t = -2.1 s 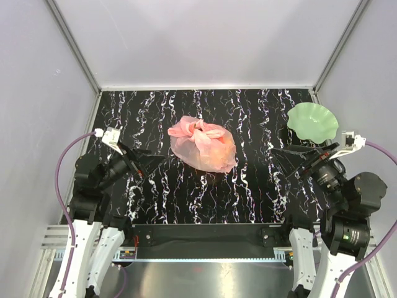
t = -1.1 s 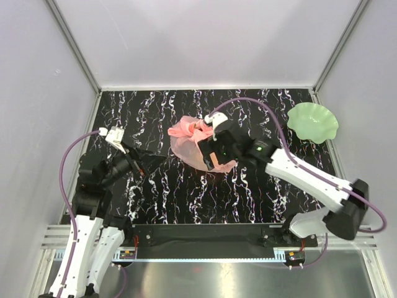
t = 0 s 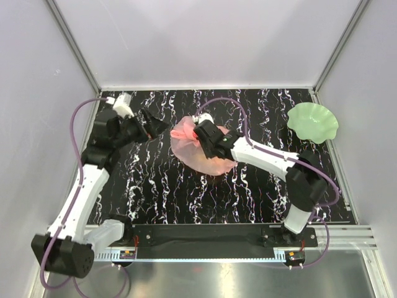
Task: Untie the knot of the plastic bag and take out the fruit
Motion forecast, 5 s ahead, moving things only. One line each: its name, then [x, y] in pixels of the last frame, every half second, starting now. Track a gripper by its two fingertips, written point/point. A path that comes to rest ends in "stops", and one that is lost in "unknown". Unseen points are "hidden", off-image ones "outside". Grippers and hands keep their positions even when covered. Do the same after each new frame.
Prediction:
pink plastic bag: [203, 147] [206, 150] [209, 151] [207, 149] [194, 142] [194, 143] [194, 143] [193, 143] [194, 143] [194, 148] [194, 156]
bunch of red grapes: hidden hidden hidden hidden hidden hidden hidden hidden hidden [193, 142] [189, 152]
bunch of yellow-brown longans: hidden hidden hidden hidden hidden hidden hidden hidden hidden [184, 139] [179, 152]
yellow bananas: [215, 155] [213, 159] [216, 161] [215, 159] [210, 150] [210, 149] [210, 147] [209, 147] [209, 146] [205, 147] [200, 151]
robot's left gripper: [154, 130]/[169, 125] [177, 131]/[196, 133] [183, 134]/[202, 135] [192, 134]/[193, 134] [158, 121]/[160, 120] [162, 130]/[174, 124] [161, 139]/[173, 134] [175, 135]/[182, 120] [189, 130]/[189, 129] [182, 151]/[182, 151] [177, 179]/[177, 179]
robot's right gripper: [210, 151]/[210, 151] [220, 155]/[220, 155] [220, 153]/[220, 153] [221, 153]/[221, 153] [232, 148]/[247, 144] [222, 134]/[242, 128] [214, 146]/[234, 140] [219, 153]/[239, 148] [219, 153]/[239, 149] [211, 151]/[228, 146] [192, 132]/[192, 132]

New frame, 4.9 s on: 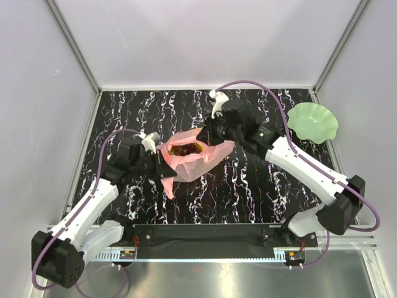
bunch of red grapes: [188, 151] [190, 155] [190, 158] [190, 161] [190, 163] [191, 162] [192, 162] [193, 161] [191, 162] [187, 165] [186, 165]
bunch of yellow-brown longans: [179, 150] [181, 156] [181, 158] [182, 158] [181, 160] [182, 159] hidden hidden hidden hidden hidden
robot's left gripper: [177, 173]/[177, 173] [179, 182]/[179, 182] [179, 181]/[179, 181] [169, 166]/[179, 167] [165, 174]/[179, 171] [172, 174]/[181, 172] [176, 175]/[189, 171] [176, 164]/[194, 159] [183, 164]/[183, 164] [173, 168]/[173, 168] [175, 176]/[175, 176]
robot's right gripper: [197, 137]/[197, 137] [173, 136]/[173, 136] [189, 164]/[189, 164] [205, 183]/[205, 183] [199, 178]/[199, 178] [198, 179]/[198, 179] [199, 179]/[199, 179] [200, 179]/[200, 179] [200, 178]/[200, 178] [221, 183]/[221, 183] [195, 178]/[200, 173]

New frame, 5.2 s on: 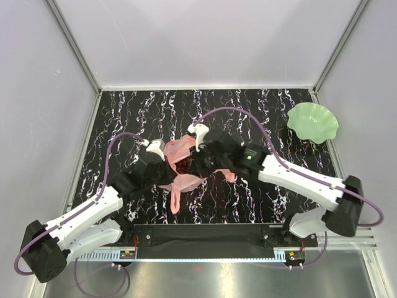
pink plastic bag: [194, 163] [194, 161] [194, 159] [198, 158] [202, 147] [212, 134] [216, 142] [215, 154] stops
bunch of red grapes: [186, 166] [187, 166] [188, 166] [191, 165] [194, 163] hidden [215, 149] [213, 156] stops
yellow bananas: hidden hidden [196, 152] [200, 153] [202, 148] [214, 137] [222, 131] hidden [225, 138] hidden hidden
robot's left gripper: [176, 174]/[176, 174] [179, 171]/[179, 171] [184, 179]/[184, 179] [184, 181]/[184, 181] [191, 161]/[191, 161] [219, 131]/[219, 131] [205, 170]/[205, 170] [199, 171]/[207, 173] [188, 172]/[199, 173] [190, 178]/[195, 178] [192, 177]/[195, 177]
robot's right gripper: [189, 172]/[189, 171] [191, 159]/[191, 159] [198, 113]/[198, 113] [208, 117]/[208, 117] [209, 139]/[211, 138] [230, 128]/[235, 127] [223, 133]/[231, 131] [208, 157]/[215, 154] [215, 168]/[221, 166] [208, 170]/[227, 165] [207, 160]/[224, 157]

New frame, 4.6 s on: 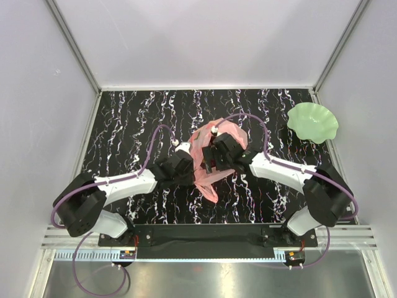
pink plastic bag: [216, 154] [217, 154] [215, 153] [216, 150] [219, 151] [221, 159] [221, 162] [221, 163] stops
bunch of red grapes: [212, 159] [212, 159] [211, 157] [209, 153] [207, 155] [206, 164] [210, 169] [212, 172] [210, 176] [208, 183] [219, 159]
yellow bananas: hidden [228, 142] hidden [213, 140] [214, 143] [216, 150] [220, 158] [223, 163] [223, 166] [223, 166] [225, 163]
robot's left gripper: [190, 178]/[194, 178] [192, 177]/[195, 177] [194, 177]/[196, 177] [195, 176]/[196, 176] [197, 172]/[198, 172] [196, 171]/[196, 171] [197, 172]/[198, 172] [198, 172]/[198, 172] stops
robot's right gripper: [207, 167]/[225, 162] [208, 162]/[225, 158] [212, 162]/[224, 160] [215, 157]/[215, 157] [206, 164]/[206, 164] [208, 175]/[210, 173] [206, 178]/[221, 170] [207, 172]/[220, 167] [211, 172]/[211, 172] [205, 173]/[205, 173] [206, 161]/[206, 161]

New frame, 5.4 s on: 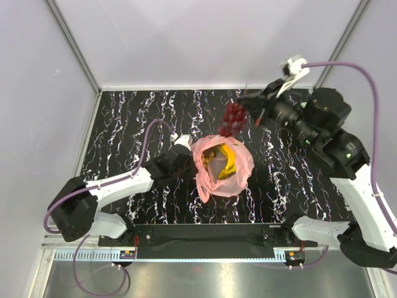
pink plastic bag: [222, 166] [220, 167] [216, 170] [212, 172] [211, 172] [210, 172] [208, 172] [208, 174] [213, 174] [224, 170] [234, 167]
bunch of red grapes: [233, 120] [280, 104] [305, 111] [307, 119] [303, 122] [302, 126] [304, 127] hidden [304, 127] stops
bunch of yellow-brown longans: [210, 156] [205, 159] [201, 160] [197, 163] [196, 163] [195, 162] [196, 164] [197, 170] [197, 173] hidden hidden
yellow bananas: [228, 161] [228, 163] [225, 165] [221, 167] [220, 167] [219, 167] [217, 168] [217, 170] [217, 171] hidden [233, 155]
robot's left gripper: [197, 170]/[197, 170] [193, 170]/[193, 170] [186, 171]/[186, 171] [181, 176]/[181, 176] [181, 176]/[181, 176] [180, 173]/[180, 173] [180, 178]/[180, 178] [180, 183]/[180, 183] [188, 183]/[188, 183] [206, 184]/[206, 184] [217, 181]/[217, 181]
robot's right gripper: [239, 97]/[239, 97] [285, 82]/[285, 82] [319, 95]/[319, 95] [322, 105]/[322, 105] [308, 112]/[308, 112] [303, 108]/[318, 118] [285, 74]/[303, 83] [213, 143]/[222, 137] [184, 174]/[191, 170] [208, 182]/[215, 181] [223, 175]/[236, 176]

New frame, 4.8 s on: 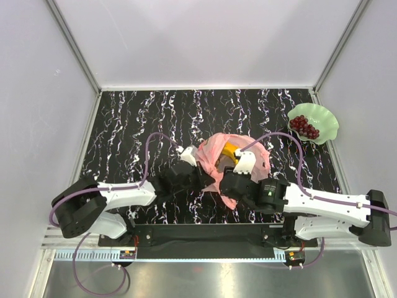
pink plastic bag: [233, 166] [236, 167] [230, 166] [229, 165] [229, 161] [227, 156] [230, 155] [224, 162] [219, 167] [216, 170] [215, 170]
bunch of yellow-brown longans: hidden hidden [219, 169] [219, 168] [219, 163] [224, 157] [223, 151] [237, 125] [280, 108] [312, 107] [315, 110]
yellow bananas: [232, 155] [234, 155] hidden hidden hidden [235, 152] [235, 155] [232, 158] [229, 162] [226, 165] [224, 165]
robot's left gripper: [214, 180]/[214, 180] [215, 183]/[215, 183] [213, 183]/[213, 183] [212, 184]/[212, 184] [203, 171]/[203, 171] [204, 154]/[204, 154] [207, 151]/[207, 151] [202, 164]/[202, 164] [193, 174]/[193, 174] [188, 178]/[188, 178] [187, 177]/[187, 177]
robot's right gripper: [221, 183]/[230, 183] [227, 160]/[239, 163] [213, 158]/[226, 161] [213, 152]/[216, 153] [221, 149]/[223, 149] [223, 156]/[226, 155] [223, 145]/[226, 143] [240, 122]/[243, 120] [299, 84]/[303, 85] [325, 110]/[327, 112] [326, 102]/[332, 109]

